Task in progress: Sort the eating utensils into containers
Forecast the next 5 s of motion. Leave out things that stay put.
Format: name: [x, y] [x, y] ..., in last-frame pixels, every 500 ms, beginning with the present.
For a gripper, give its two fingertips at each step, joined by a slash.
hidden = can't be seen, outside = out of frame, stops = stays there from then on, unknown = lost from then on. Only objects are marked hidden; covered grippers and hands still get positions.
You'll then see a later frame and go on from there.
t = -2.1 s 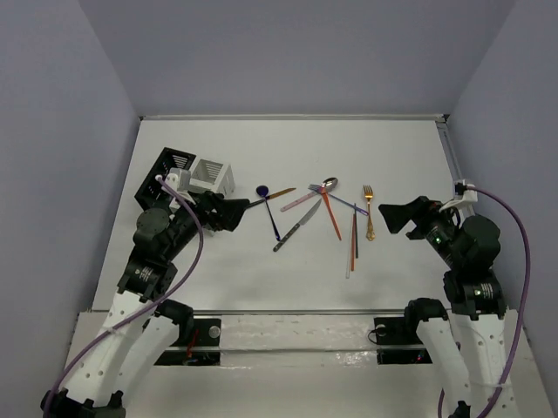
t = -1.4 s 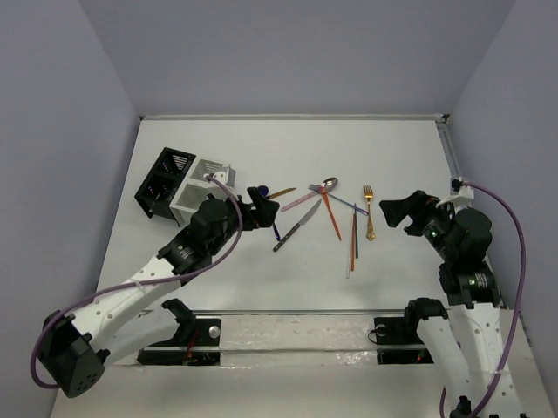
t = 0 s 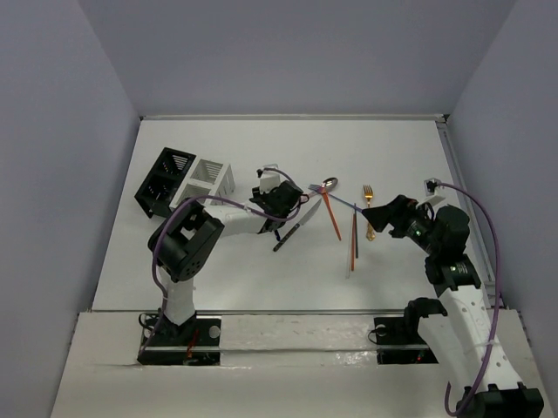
blue spoon: [269, 212] [269, 212] [266, 207] [214, 164] [140, 120] [153, 127] [155, 129] [157, 127] [164, 146] hidden hidden
robot's left gripper: [264, 208]/[275, 206] [265, 205]/[269, 204] [266, 202]/[268, 202] [220, 123]/[221, 122] [138, 119]/[140, 118] [147, 125]/[148, 124] [151, 127]/[153, 126] [153, 123]/[155, 122] [153, 137]/[161, 134] [168, 105]/[178, 101] [279, 152]/[289, 152]
robot's right gripper: [363, 210]/[380, 212] [360, 212]/[377, 214] [360, 212]/[377, 214] [360, 212]/[377, 213] [359, 213]/[375, 214] stops

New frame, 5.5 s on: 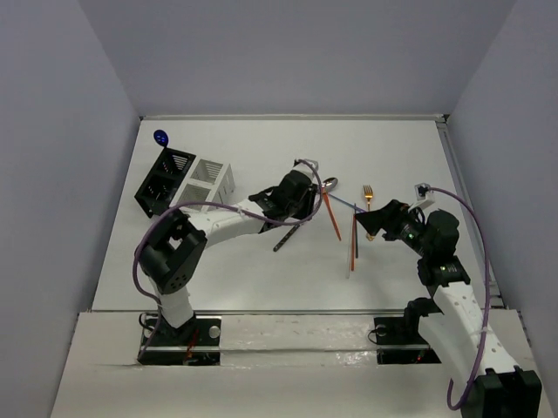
silver spoon with pink handle: [310, 194] [310, 194] [310, 194] [306, 191] [302, 188] [297, 183] [289, 178] hidden [153, 118] [155, 120] [160, 126]
iridescent purple fork: [337, 199] [337, 199] [337, 199] [333, 195] [328, 191] [331, 191] [327, 194] stops
robot's left gripper: [303, 206]/[312, 208] [301, 198]/[310, 201] [301, 197]/[308, 201] [303, 196]/[305, 197] [298, 193]/[300, 194] [292, 190]/[294, 192] [277, 183]/[280, 184] [233, 144]/[236, 144] [167, 131]/[169, 130] [159, 133]/[162, 132] [162, 135]/[165, 134]

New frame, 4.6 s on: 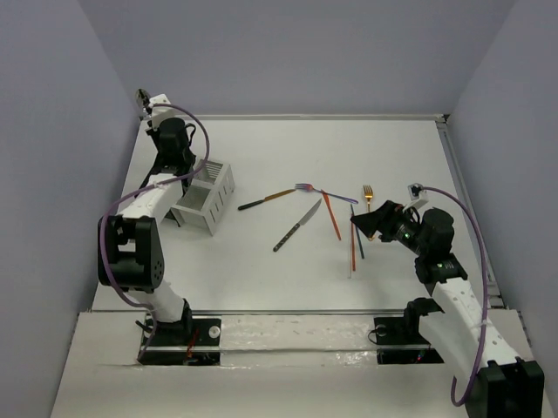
silver spoon with pink handle: [156, 120] [161, 127] [165, 137] [169, 147] [171, 152] stops
robot's left gripper: [159, 133]/[162, 132] [163, 138]/[166, 137] [162, 141]/[165, 140] [159, 150]/[169, 146] [172, 126]/[187, 121] [243, 151]/[257, 155] [256, 196]/[265, 201] [256, 195]/[265, 200] [258, 199]/[263, 203] [262, 203]/[265, 205] [261, 211]/[264, 212]

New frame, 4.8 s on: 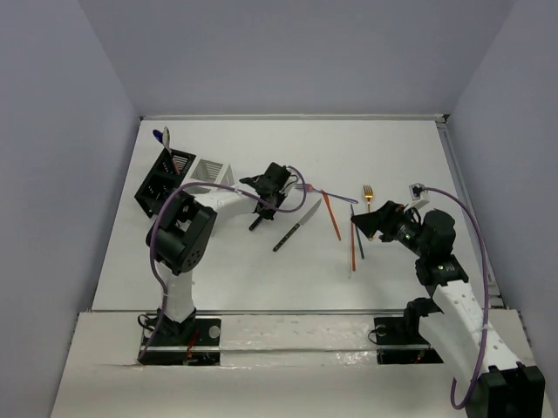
gold knife with dark handle: [271, 207] [260, 179] [205, 132] [193, 125] hidden hidden hidden hidden [203, 167] stops
robot's left gripper: [264, 212]/[266, 213] [261, 181]/[264, 182] [191, 132]/[194, 131] [195, 135]/[198, 134] [200, 151]/[203, 150] [199, 162]/[205, 160] [202, 154]/[213, 150] [262, 191]/[273, 191] [288, 230]/[297, 233] [291, 225]/[300, 229] [297, 222]/[299, 223]

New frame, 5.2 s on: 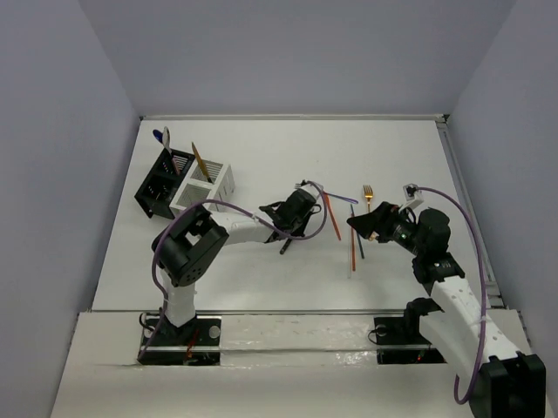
steel knife with riveted handle: [300, 225] [273, 199] [247, 173] [206, 130] [198, 131] [196, 150] hidden hidden [201, 160] stops
robot's left gripper: [299, 225]/[301, 226] [290, 252]/[292, 253] [248, 178]/[251, 178] [203, 131]/[205, 130] [196, 132]/[199, 131] [195, 154]/[198, 153] [188, 148]/[202, 142] [219, 132]/[234, 129] [234, 191]/[247, 193] [233, 198]/[246, 203] [235, 200]/[247, 206]
robot's right gripper: [347, 219]/[362, 220] [347, 219]/[361, 220] [347, 219]/[361, 220] [347, 219]/[361, 220] [347, 219]/[361, 220] [346, 220]/[361, 220] [346, 220]/[361, 220] [346, 222]/[356, 222] [333, 226]/[347, 227] [327, 222]/[341, 222] [333, 227]/[342, 226]

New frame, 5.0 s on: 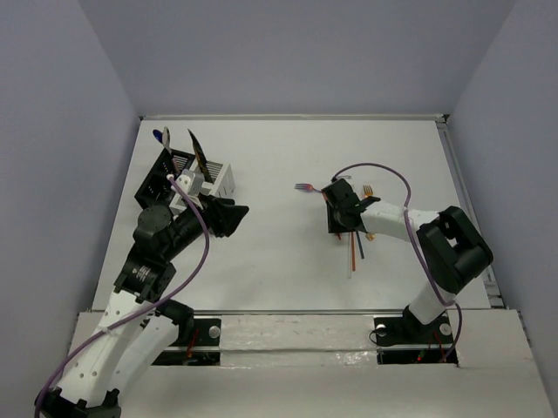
orange plastic knife: [331, 214] [329, 217] [324, 226] [314, 234] [297, 226] [280, 218] [278, 210] [247, 175] [208, 133] hidden hidden
robot's left gripper: [235, 200]/[247, 206] [237, 202]/[249, 207] [238, 202]/[250, 207] [249, 205]/[259, 208] [273, 217]/[281, 217] [276, 211]/[283, 211] [282, 204]/[283, 204] [254, 154]/[256, 153] [199, 127]/[201, 126] [194, 139]/[195, 139] [185, 144]/[208, 137]
robot's right gripper: [334, 227]/[341, 226] [335, 226]/[336, 226] [330, 241]/[331, 241] [321, 243]/[322, 243] [298, 231]/[298, 231] [289, 232]/[290, 232] [286, 233]/[293, 229] [304, 239]/[325, 230] [324, 240]/[346, 234] stops

